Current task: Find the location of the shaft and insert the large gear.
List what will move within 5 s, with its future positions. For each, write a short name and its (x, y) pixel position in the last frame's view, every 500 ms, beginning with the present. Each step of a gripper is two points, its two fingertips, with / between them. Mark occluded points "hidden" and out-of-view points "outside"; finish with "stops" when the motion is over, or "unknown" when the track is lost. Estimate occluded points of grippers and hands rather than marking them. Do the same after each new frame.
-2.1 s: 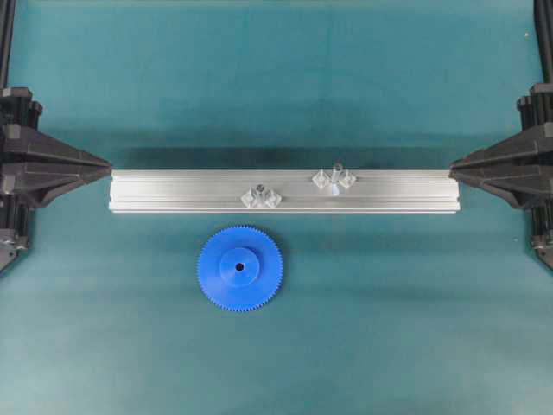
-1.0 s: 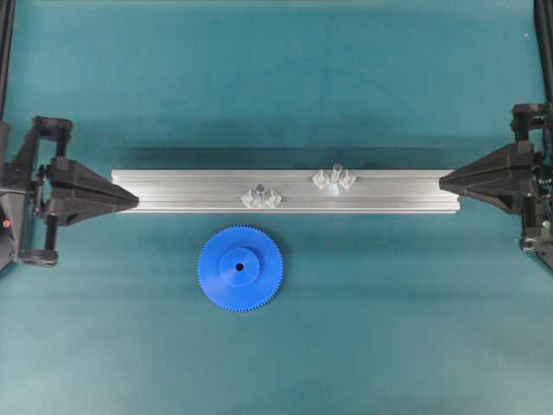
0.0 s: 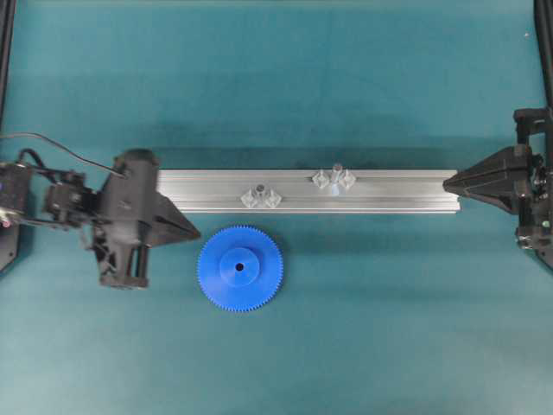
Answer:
left gripper: (200, 233)/(200, 237) (214, 240)/(214, 245) (224, 245)/(224, 251) (232, 248)/(231, 257) (236, 246)/(234, 271) (240, 238)/(236, 287) (240, 237)/(237, 292) (241, 238)/(238, 293) (241, 239)/(238, 293) stops

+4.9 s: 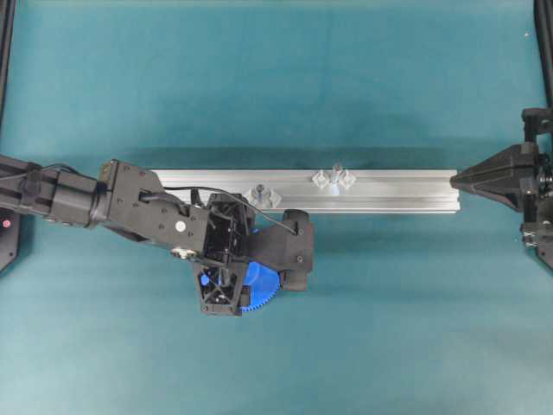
large blue gear: (240, 268) (240, 268) (241, 268) (246, 267) (256, 257) (279, 219) (307, 189) (325, 173) (330, 174) (335, 175) (339, 173)
left gripper: (242, 241)/(239, 291) (241, 249)/(239, 287) (242, 249)/(240, 287) (247, 247)/(245, 286) (259, 237)/(254, 277) (282, 199)/(277, 240) (309, 169)/(304, 210) (327, 152)/(322, 193) (332, 153)/(328, 194) (337, 154)/(334, 196) (340, 152)/(337, 194)

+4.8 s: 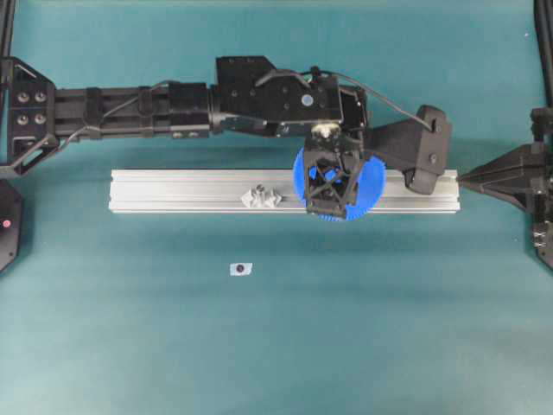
large blue gear: (339, 176) (339, 169) (339, 163) (339, 166) (339, 163) (340, 163) (339, 163) (338, 161) (336, 168) (335, 174) (335, 174)
left gripper: (340, 155)/(337, 196) (340, 149)/(337, 190) (340, 143)/(337, 184) (340, 145)/(337, 187) (340, 143)/(337, 184) (341, 143)/(338, 184) (340, 143)/(337, 184) (340, 140)/(336, 182) (338, 143)/(335, 183) (336, 146)/(334, 185) (337, 145)/(335, 190)

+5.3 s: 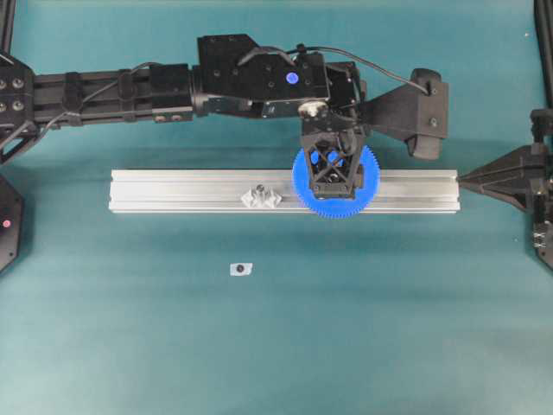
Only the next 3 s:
left gripper: (337, 143)/(335, 195) (338, 134)/(336, 188) (337, 131)/(334, 186) (334, 133)/(331, 188) (332, 134)/(329, 189) (329, 135)/(327, 190) (326, 137)/(323, 192)

